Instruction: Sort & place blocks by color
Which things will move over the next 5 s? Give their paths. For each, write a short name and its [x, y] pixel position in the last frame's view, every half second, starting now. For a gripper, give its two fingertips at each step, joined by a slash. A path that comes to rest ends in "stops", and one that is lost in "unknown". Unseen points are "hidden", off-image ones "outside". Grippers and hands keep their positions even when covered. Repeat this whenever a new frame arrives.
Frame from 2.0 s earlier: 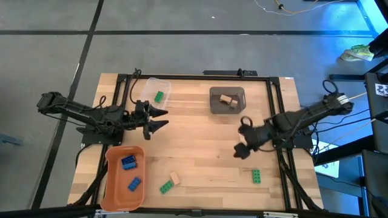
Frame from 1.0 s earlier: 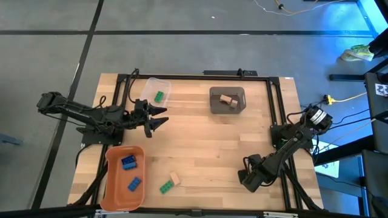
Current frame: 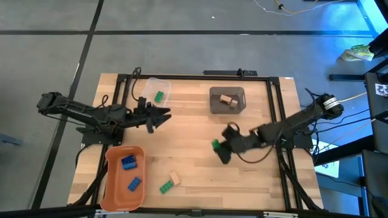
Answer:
green toy brick: [216, 145] [204, 137] [199, 135] [199, 137] [188, 119] [177, 102] [166, 92] [154, 95] hidden hidden hidden
robot's left gripper: [171, 110]/[172, 116] [188, 126]/[192, 124] [196, 135]/[201, 134] [197, 135]/[200, 135] [197, 138]/[198, 138] [187, 116]/[188, 117] [162, 94]/[163, 95] [155, 96]/[157, 97] [151, 100]/[153, 101] [152, 106]/[154, 107] [151, 102]/[157, 105]
robot's right gripper: [215, 150]/[217, 147] [201, 136]/[202, 130] [199, 139]/[200, 134] [198, 141]/[199, 135] [197, 141]/[198, 135] [215, 138]/[220, 124] [219, 141]/[224, 132] [217, 135]/[219, 127] stops

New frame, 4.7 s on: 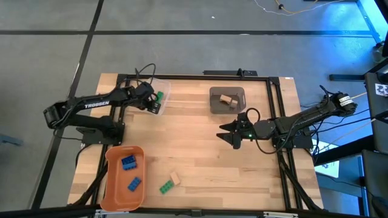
robot's left gripper: [151, 105]/[155, 107] [152, 92]/[159, 95] [167, 91]/[170, 97] [170, 109]/[171, 118] [171, 111]/[172, 120] [179, 153]/[173, 164] [183, 176]/[174, 182] [181, 172]/[172, 178] [184, 176]/[176, 180] [183, 177]/[176, 181] [179, 166]/[175, 169]
robot's right gripper: [217, 135]/[220, 127] [217, 135]/[220, 127] [217, 135]/[219, 126] [217, 135]/[218, 124] [217, 142]/[220, 129] stops

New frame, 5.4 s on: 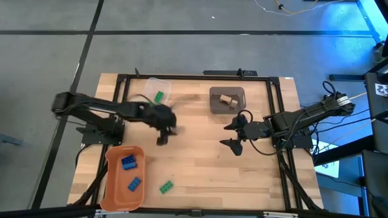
wooden block: [172, 106] [181, 117] [190, 119] [199, 123] [201, 125] [207, 122] [222, 114] [228, 105] [224, 99] hidden [222, 104]
robot's left gripper: [178, 132]/[177, 136] [183, 120]/[183, 124] [189, 119]/[189, 123] [203, 126]/[202, 130] [203, 126]/[202, 131] [202, 122]/[202, 130] [179, 100]/[180, 110] [162, 91]/[163, 100] stops
robot's right gripper: [220, 142]/[224, 129] [215, 135]/[219, 123] [206, 128]/[212, 117] [198, 131]/[202, 120] [199, 128]/[202, 120] [201, 127]/[202, 122] [225, 113]/[227, 108] [229, 110]/[231, 105] [220, 95]/[224, 92] [219, 97]/[223, 95] [217, 100]/[224, 97]

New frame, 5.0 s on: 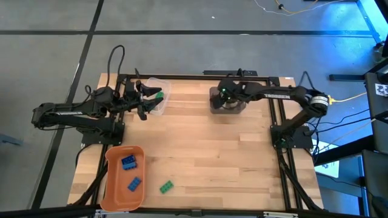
robot's left gripper: [162, 89]/[163, 97] [162, 92]/[164, 101] [164, 91]/[166, 98] [176, 144]/[174, 154] [176, 175]/[179, 185] [166, 179]/[172, 189] [168, 180]/[173, 190] [166, 181]/[170, 187] [164, 179]/[165, 188] [159, 176]/[157, 187] [161, 177]/[158, 187]
robot's right gripper: [217, 100]/[224, 97] [215, 117]/[218, 110] [222, 124]/[224, 115] [223, 122]/[226, 114] [225, 124]/[229, 115] stops

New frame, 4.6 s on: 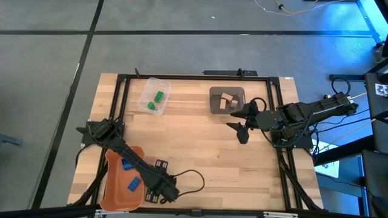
green toy brick: hidden hidden hidden [185, 109] [182, 100] [182, 99] [170, 84] hidden [161, 101] hidden hidden
robot's left gripper: [159, 177]/[156, 188] [161, 177]/[158, 187] [167, 171]/[166, 176] [186, 115]/[187, 120] [184, 95]/[184, 99] [184, 97]/[184, 101] [172, 82]/[174, 86] [159, 90]/[163, 94] [163, 93]/[168, 97] [187, 97]/[187, 99] [171, 105]/[171, 105]
robot's right gripper: [227, 124]/[231, 116] [227, 122]/[232, 114] [228, 122]/[232, 114] [230, 122]/[234, 113] [217, 113]/[220, 106] [216, 110]/[217, 103] [216, 106]/[220, 99] [216, 106]/[220, 99] [216, 106]/[220, 99] [217, 103]/[221, 96] [217, 109]/[219, 101]

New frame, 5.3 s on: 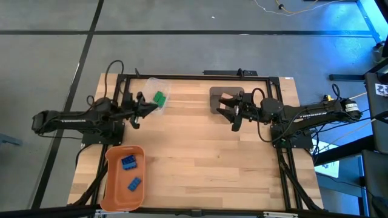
robot's left gripper: [158, 106]/[158, 106] [153, 117]/[153, 117] [156, 125]/[156, 125] stops
robot's right gripper: [217, 109]/[219, 101] [217, 109]/[219, 101] [217, 109]/[219, 101] [234, 109]/[234, 106] [250, 117]/[250, 117] [245, 121]/[245, 121] [246, 136]/[246, 136] stops

